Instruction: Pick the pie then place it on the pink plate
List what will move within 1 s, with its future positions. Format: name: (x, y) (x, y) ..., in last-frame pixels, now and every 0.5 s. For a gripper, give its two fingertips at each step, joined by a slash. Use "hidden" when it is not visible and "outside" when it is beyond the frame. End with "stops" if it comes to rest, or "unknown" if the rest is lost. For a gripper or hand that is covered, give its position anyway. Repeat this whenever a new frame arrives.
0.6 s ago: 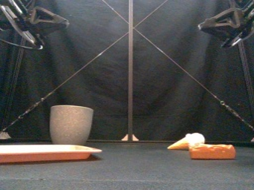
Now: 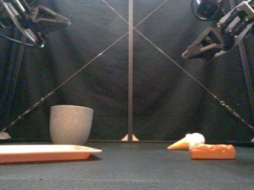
right gripper: (184, 55)/(183, 57) (187, 58)/(175, 75) (225, 121)/(194, 123)

